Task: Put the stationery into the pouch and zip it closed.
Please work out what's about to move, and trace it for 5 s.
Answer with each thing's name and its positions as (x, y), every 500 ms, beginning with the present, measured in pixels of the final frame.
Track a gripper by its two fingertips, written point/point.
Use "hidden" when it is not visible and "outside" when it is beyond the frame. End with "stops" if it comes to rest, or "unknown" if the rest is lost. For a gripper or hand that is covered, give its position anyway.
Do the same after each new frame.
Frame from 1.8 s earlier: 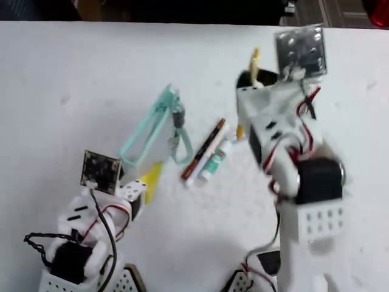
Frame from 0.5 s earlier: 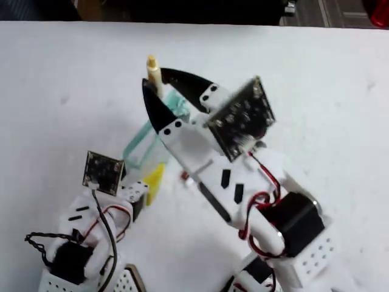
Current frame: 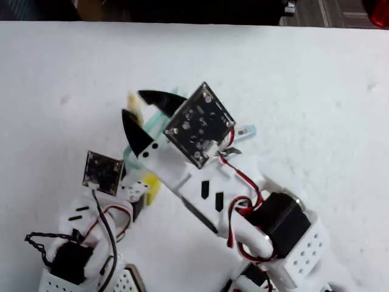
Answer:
teal mesh zipper pouch: (156, 141) (156, 140) (150, 139) (144, 139) stops
white and lavender pen: hidden (208, 155) (208, 155) (208, 155) (208, 155) (208, 155) (210, 157) (217, 164) (227, 165) (234, 166) (237, 169)
red and black marker: hidden (203, 150) (203, 150) (203, 150) (203, 150) (203, 150) (205, 150) (213, 154) (223, 153) (231, 153) (236, 154)
green and white glue stick: hidden hidden hidden (215, 161) (215, 161) (215, 161) (218, 163) (239, 168) (246, 172) stops
left gripper: (165, 164)/(143, 155) (165, 164)/(143, 155) (159, 158)/(137, 151) (153, 152)/(131, 147) stops
right gripper: (123, 109)/(138, 92) (151, 90)/(176, 68) (188, 105)/(211, 92) (226, 119)/(246, 117) (221, 124)/(240, 122) (216, 129)/(233, 126) (213, 132)/(229, 130) (217, 135)/(232, 134) (230, 133)/(243, 132) (240, 132)/(252, 131) (243, 135)/(256, 135)

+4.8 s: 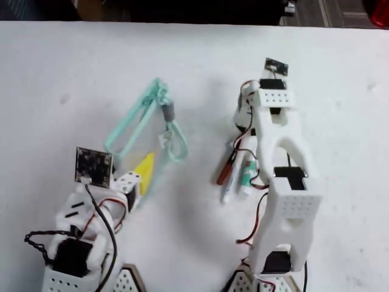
teal mesh zipper pouch: (144, 139) (144, 139) (144, 139) (144, 139) (144, 139) (148, 138) (154, 137) stops
white and lavender pen: (236, 169) (238, 170) (239, 172) (241, 176) (245, 163) (226, 120) (190, 76) (158, 93) (153, 106) hidden hidden
red and black marker: (235, 154) (238, 155) (240, 156) (243, 158) (244, 158) (245, 158) (245, 158) hidden hidden (245, 158) (245, 158)
left gripper: (153, 152)/(131, 147) (153, 152)/(131, 147) (153, 152)/(131, 147) (153, 152)/(131, 147) (153, 152)/(131, 147) (160, 155)/(138, 149) (168, 159)/(146, 151) stops
right gripper: (243, 134)/(255, 133) (244, 136)/(258, 137) (246, 139)/(260, 141) (247, 143)/(258, 145) (251, 130)/(262, 133) (235, 80)/(247, 82) (201, 29)/(214, 28) (158, 45)/(170, 42) (149, 63)/(165, 56) (177, 58)/(201, 49) (247, 109)/(266, 112)

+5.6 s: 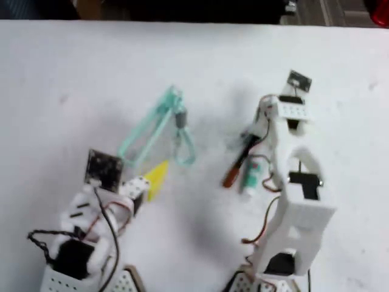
red and black marker: (244, 157) (244, 157) (244, 158) (245, 158) (254, 128) (243, 90) (186, 87) (130, 84) (145, 103) (146, 119) hidden
right gripper: (249, 137)/(264, 143) (245, 137)/(259, 139) (247, 138)/(259, 140) (249, 139)/(260, 142) (260, 108)/(270, 110) (246, 65)/(256, 66) (180, 59)/(190, 56) (113, 52)/(125, 45) (131, 75)/(143, 68) (133, 96)/(146, 88) (142, 112)/(159, 99)

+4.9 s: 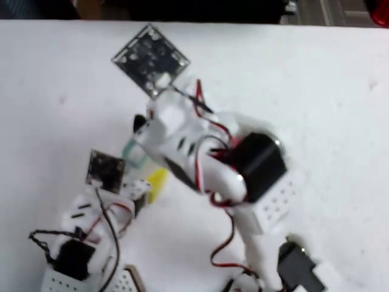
light blue eraser: hidden hidden (244, 139) (244, 139) (244, 139) (244, 134) (244, 109) (244, 84) (228, 97) (166, 72) (146, 81)
right gripper: (137, 115)/(153, 102) (163, 100)/(185, 87) (270, 81)/(291, 81) (243, 121)/(264, 122) (238, 130)/(256, 131) (239, 122)/(252, 123) (239, 93)/(255, 92) (239, 63)/(258, 61) (216, 84)/(235, 79) (152, 61)/(171, 53) (134, 73)/(151, 65)

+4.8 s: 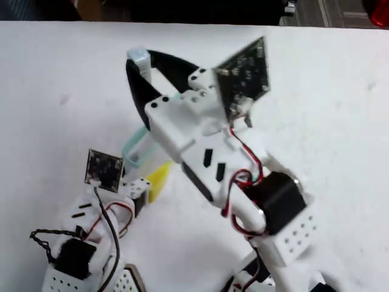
teal mesh zipper pouch: (157, 139) (156, 139) (154, 138) (154, 137) (151, 134) stops
green and white glue stick: hidden (252, 175) (252, 175) (252, 175) hidden (252, 175) (245, 147) (237, 119) (217, 98) (151, 103) (128, 113)
light blue eraser: (142, 68) (153, 100) (138, 119) hidden hidden hidden hidden hidden hidden hidden hidden
right gripper: (129, 59)/(147, 50) (142, 94)/(157, 86) (125, 115)/(140, 106) (136, 128)/(166, 104) (227, 89)/(255, 84) (249, 155)/(272, 155) (241, 127)/(263, 126) (233, 100)/(253, 96) (209, 78)/(229, 71) (129, 84)/(156, 71) (106, 102)/(128, 87)

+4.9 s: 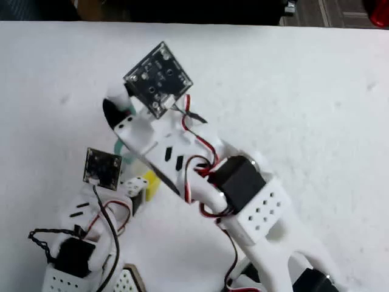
teal mesh zipper pouch: (150, 137) (150, 138) (150, 137) (145, 137) (144, 137) (147, 138) (171, 110) (190, 99) (195, 140) (202, 157) (191, 180)
green and white glue stick: (126, 111) (132, 121) hidden hidden hidden hidden hidden hidden hidden hidden hidden
left gripper: (165, 162)/(143, 153) (165, 162)/(143, 153) (165, 161)/(143, 153) (154, 157)/(136, 151) (152, 156)/(135, 151) (153, 156)/(137, 151) (163, 163)/(134, 153) (162, 159)/(123, 149) (163, 157)/(124, 147) (146, 145)/(106, 143) (154, 147)/(115, 143)
right gripper: (105, 99)/(126, 85) (112, 113)/(134, 99) (130, 113)/(158, 88) (135, 108)/(160, 96) (128, 124)/(151, 112) (137, 129)/(148, 121) (165, 100)/(173, 95) (184, 85)/(190, 80) (184, 136)/(188, 129) (201, 155)/(202, 147) (183, 187)/(183, 180)

